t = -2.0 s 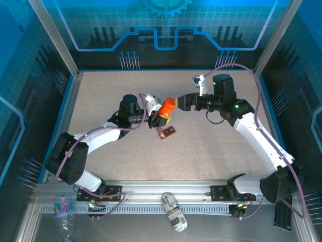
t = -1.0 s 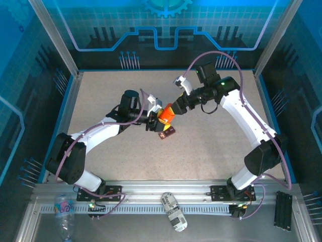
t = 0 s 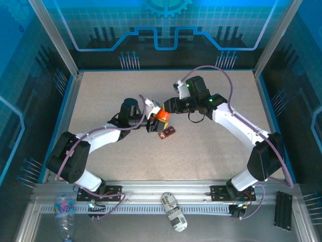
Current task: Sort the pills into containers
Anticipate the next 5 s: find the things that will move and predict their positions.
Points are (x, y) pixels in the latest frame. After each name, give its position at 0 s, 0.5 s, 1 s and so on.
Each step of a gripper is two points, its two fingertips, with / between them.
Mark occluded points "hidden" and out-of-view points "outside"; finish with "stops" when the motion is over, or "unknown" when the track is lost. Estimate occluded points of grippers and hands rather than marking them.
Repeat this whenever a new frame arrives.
robot's left gripper: (164, 116)/(168, 123) (167, 110)/(170, 118) (168, 113)/(170, 122) (168, 113)/(170, 122) (168, 113)/(170, 122) (170, 112)/(171, 120) (170, 113)/(170, 121) (168, 113)/(170, 121) (163, 114)/(167, 122) (166, 108)/(169, 116) (170, 113)/(170, 121)
robot's right gripper: (164, 108)/(170, 108) (170, 106)/(180, 105) (170, 102)/(180, 98) (166, 108)/(175, 103) (167, 108)/(172, 105) (172, 105)/(175, 100) (169, 107)/(172, 103) (168, 108)/(172, 105) (164, 108)/(170, 108) (177, 101)/(187, 99) (170, 100)/(178, 93)

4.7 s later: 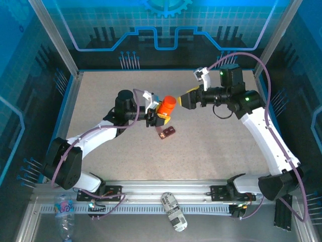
robot's right gripper: (178, 99)/(187, 94) (167, 106)/(174, 98) (168, 106)/(171, 103) (169, 102)/(172, 101) (170, 97)/(180, 93) (165, 102)/(174, 95) (163, 103)/(171, 97) (164, 104)/(170, 99) (163, 102)/(169, 100) (162, 102)/(169, 101) (171, 99)/(182, 94)

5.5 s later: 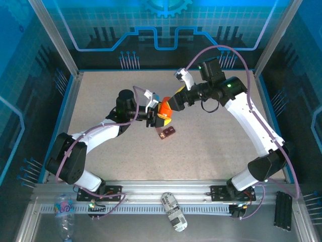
robot's right gripper: (167, 104)/(176, 95) (165, 104)/(170, 98) (164, 102)/(169, 99) (162, 97)/(173, 96) (171, 95)/(180, 88) (164, 105)/(171, 99) (165, 103)/(171, 100) (166, 101)/(179, 98) (167, 97)/(176, 88) (165, 103)/(169, 99) (168, 103)/(174, 103)

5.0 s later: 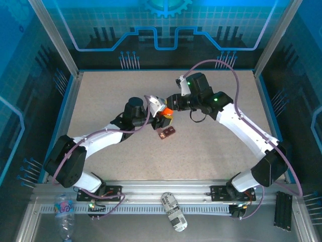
robot's right gripper: (168, 103)/(174, 102) (176, 95)/(187, 91) (164, 105)/(172, 96) (164, 106)/(172, 98) (165, 104)/(173, 97) (166, 104)/(171, 100) (166, 104)/(174, 104) (175, 94)/(186, 89) (165, 105)/(172, 96) (167, 107)/(173, 100) (166, 106)/(172, 103)

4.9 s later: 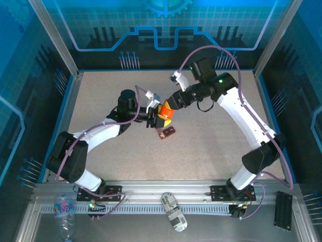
robot's right gripper: (167, 106)/(172, 102) (162, 102)/(173, 101) (168, 94)/(178, 86) (166, 105)/(172, 98) (165, 108)/(171, 102) (167, 104)/(169, 103) (172, 93)/(184, 94) (169, 100)/(177, 91) (164, 109)/(171, 100) (164, 109)/(168, 103) (165, 108)/(171, 105)

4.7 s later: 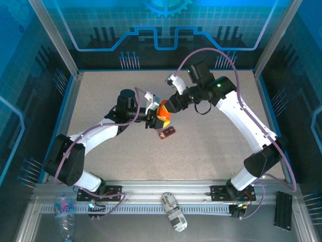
orange pill bottle: (165, 110) (167, 108) (169, 108) (168, 110) (167, 110) (169, 109) (168, 102) (168, 104) (169, 107) (171, 108) (170, 103)
robot's left gripper: (169, 114)/(169, 122) (167, 112)/(171, 119) (172, 110)/(174, 118) (173, 113)/(172, 121) (172, 114)/(171, 122) (170, 113)/(174, 120) (170, 105)/(173, 112) (173, 109)/(173, 117) (173, 110)/(173, 118) (172, 109)/(177, 117) (174, 108)/(175, 116)
robot's right gripper: (164, 108)/(168, 103) (165, 106)/(171, 104) (172, 99)/(183, 95) (169, 106)/(178, 96) (168, 108)/(172, 103) (169, 106)/(176, 105) (176, 95)/(188, 92) (168, 103)/(177, 95) (168, 104)/(173, 101) (168, 104)/(180, 103) (172, 96)/(182, 90)

